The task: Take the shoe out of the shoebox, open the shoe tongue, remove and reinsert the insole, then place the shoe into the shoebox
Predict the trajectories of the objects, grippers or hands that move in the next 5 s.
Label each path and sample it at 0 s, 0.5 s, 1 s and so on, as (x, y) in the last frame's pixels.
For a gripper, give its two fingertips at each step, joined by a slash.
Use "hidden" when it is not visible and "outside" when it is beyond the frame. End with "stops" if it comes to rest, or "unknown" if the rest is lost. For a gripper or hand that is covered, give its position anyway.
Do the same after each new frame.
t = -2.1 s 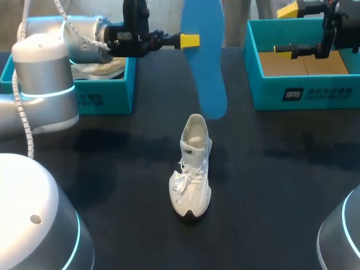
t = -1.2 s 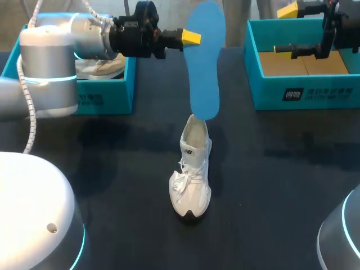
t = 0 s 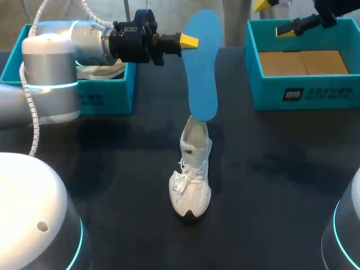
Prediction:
robot's right gripper: (254, 10)/(275, 32) (228, 14)/(257, 32) (206, 20)/(241, 31) (196, 16)/(236, 24) (193, 22)/(235, 27) (185, 24)/(227, 28) (188, 25)/(230, 30) (201, 24)/(242, 33) (221, 9)/(257, 23) (245, 15)/(275, 33) (255, 19)/(277, 41)

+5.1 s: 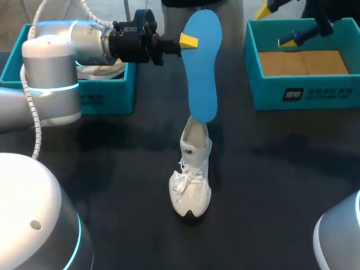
blue and black insole: (202, 62) (202, 62) (202, 62) (202, 62) (202, 62) (199, 58) (194, 47) (190, 34) (191, 33) (192, 36) (196, 32)
robot's left gripper: (198, 45)/(197, 43) (198, 45)/(197, 43) (198, 45)/(198, 43) (198, 45)/(197, 43) (198, 45)/(197, 43) (198, 45)/(198, 44) (191, 35)/(191, 35) (186, 27)/(186, 28) (186, 31)/(186, 33) (188, 38)/(187, 40) (193, 29)/(193, 31)
robot's right gripper: (258, 19)/(277, 43) (263, 28)/(273, 53) (266, 30)/(270, 55) (266, 33)/(270, 58) (265, 38)/(266, 62) stops

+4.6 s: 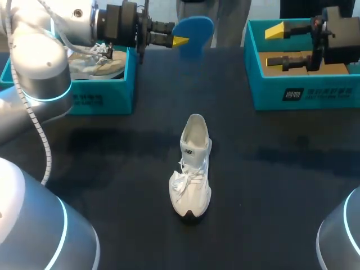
blue and black insole: (192, 36) (196, 32) (198, 29) (203, 28) (210, 29) (216, 30) (223, 30) (227, 29) (229, 29) stops
robot's left gripper: (188, 37)/(188, 39) (194, 29)/(194, 31) (193, 33)/(193, 35) (196, 38)/(196, 39) (203, 41)/(203, 43) (216, 43)/(216, 44) (218, 44)/(218, 45) (223, 41)/(223, 42) (226, 42)/(226, 44) (224, 39)/(224, 51) (200, 39)/(198, 65)
robot's right gripper: (265, 37)/(266, 62) (265, 37)/(266, 62) (265, 37)/(266, 62) (264, 37)/(265, 62) (255, 34)/(257, 60) (242, 34)/(244, 56) (234, 39)/(236, 52) (229, 40)/(231, 51) (230, 46)/(230, 49) (230, 44)/(230, 45) (232, 43)/(233, 44)

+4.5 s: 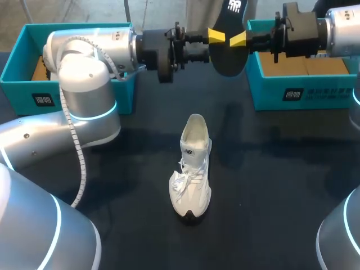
blue and black insole: (232, 28) (230, 27) (228, 25) (226, 24) (226, 24) (222, 24) (213, 31) (209, 35) (209, 35) (206, 38) (200, 48)
robot's left gripper: (224, 39)/(224, 51) (200, 39)/(198, 65) (177, 48)/(174, 81) (171, 51)/(168, 85) (172, 51)/(169, 85) (170, 54)/(168, 88) (159, 73)/(155, 105) (160, 76)/(153, 107) (160, 76)/(153, 107) (159, 93)/(149, 120) (157, 110)/(149, 135)
robot's right gripper: (230, 44)/(230, 45) (232, 43)/(233, 44) (231, 42)/(231, 42) (226, 41)/(226, 42) (226, 41)/(227, 42) (226, 39)/(226, 39) (211, 51)/(212, 50) (209, 54)/(209, 54) (209, 54)/(209, 54) (208, 58)/(208, 58) (200, 67)/(200, 66)

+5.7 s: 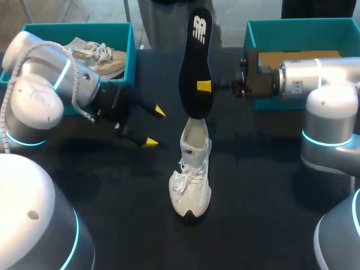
blue and black insole: (197, 66) (197, 67) (200, 79) (198, 85) (197, 91) (196, 98) (197, 109) (197, 118) (197, 124) (195, 122) (194, 121)
robot's left gripper: (162, 118)/(156, 143) (167, 123)/(162, 147) (169, 126)/(166, 150) stops
robot's right gripper: (197, 86)/(197, 85) (198, 87)/(198, 87) (199, 98)/(200, 98) (199, 104)/(200, 104) (199, 109)/(199, 109) (196, 115)/(196, 115) (197, 124)/(197, 123) (198, 136)/(198, 136) (198, 141)/(198, 141) (195, 139)/(196, 137) (194, 130)/(196, 128)

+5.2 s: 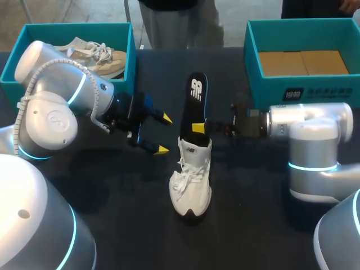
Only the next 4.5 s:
blue and black insole: (194, 121) (193, 124) (194, 131) (192, 133) (192, 133) (193, 137) (193, 142) (192, 142) (193, 147) (193, 152)
robot's right gripper: (192, 128)/(194, 125) (192, 130)/(192, 130) (194, 143)/(195, 143) (193, 140)/(193, 138) (190, 130)/(191, 129) (193, 137)/(193, 137) (193, 142)/(193, 142) (191, 132)/(192, 130) (191, 131)/(191, 131) (193, 143)/(193, 143)

